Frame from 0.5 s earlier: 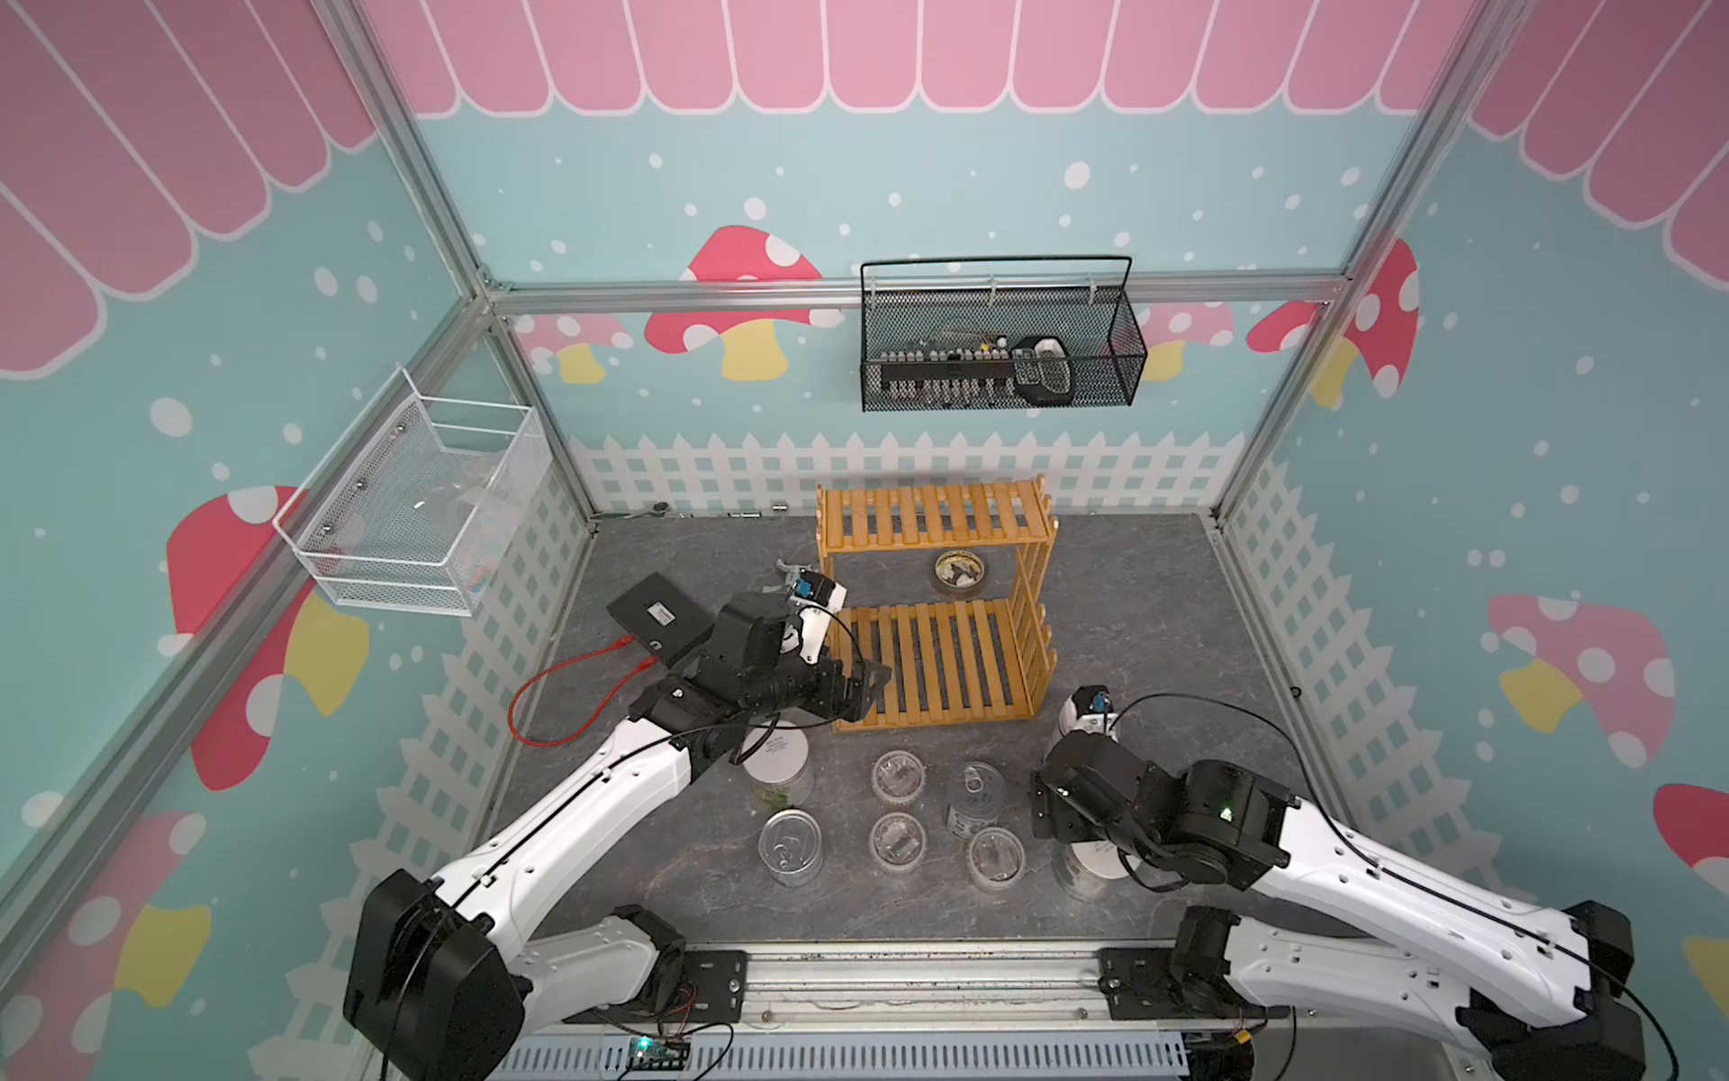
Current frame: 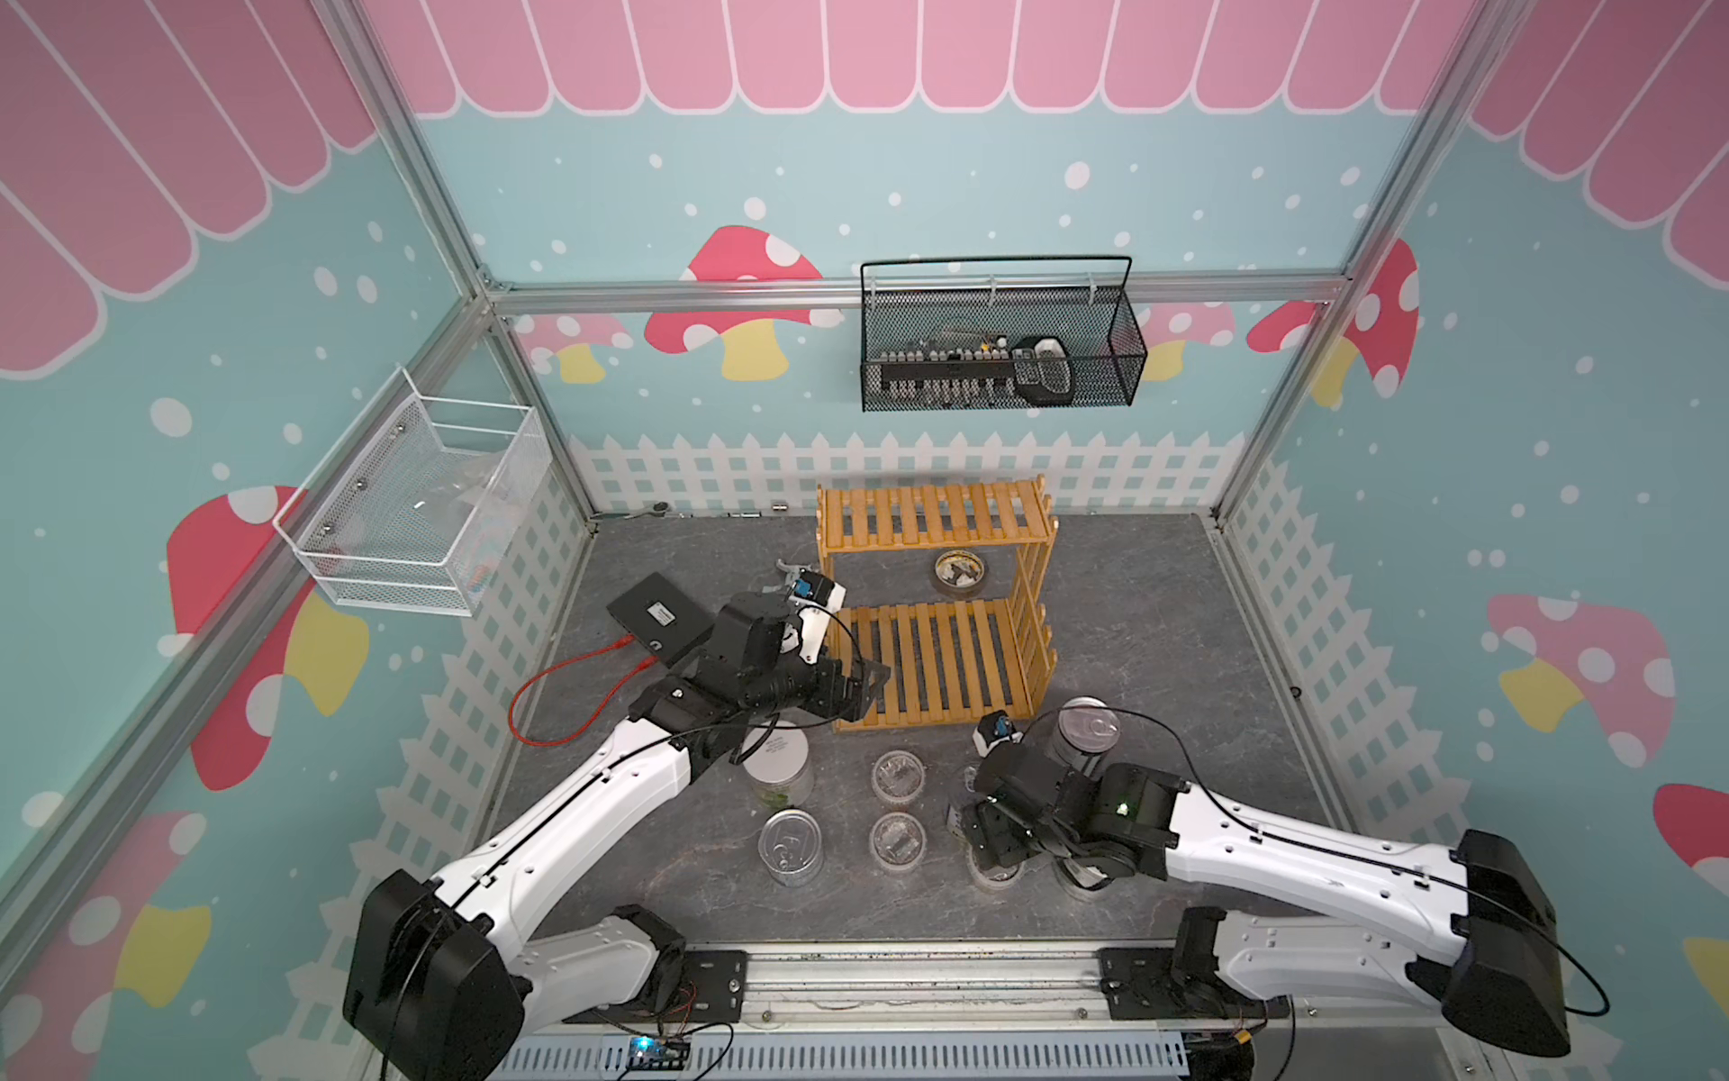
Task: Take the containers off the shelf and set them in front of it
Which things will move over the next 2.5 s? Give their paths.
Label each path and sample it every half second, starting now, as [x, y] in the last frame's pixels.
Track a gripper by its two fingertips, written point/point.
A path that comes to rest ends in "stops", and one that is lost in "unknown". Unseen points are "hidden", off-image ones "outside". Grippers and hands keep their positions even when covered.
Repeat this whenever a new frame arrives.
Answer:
robot's left gripper: [828, 652]/[887, 674] [824, 651]/[884, 672] [816, 650]/[878, 672] [692, 627]/[761, 619] [636, 652]/[702, 627] unknown
robot's right gripper: [965, 827]/[1022, 803] [966, 815]/[1021, 789] [960, 788]/[1018, 760] [1005, 660]/[1077, 643] [1151, 622]/[1225, 639] unknown

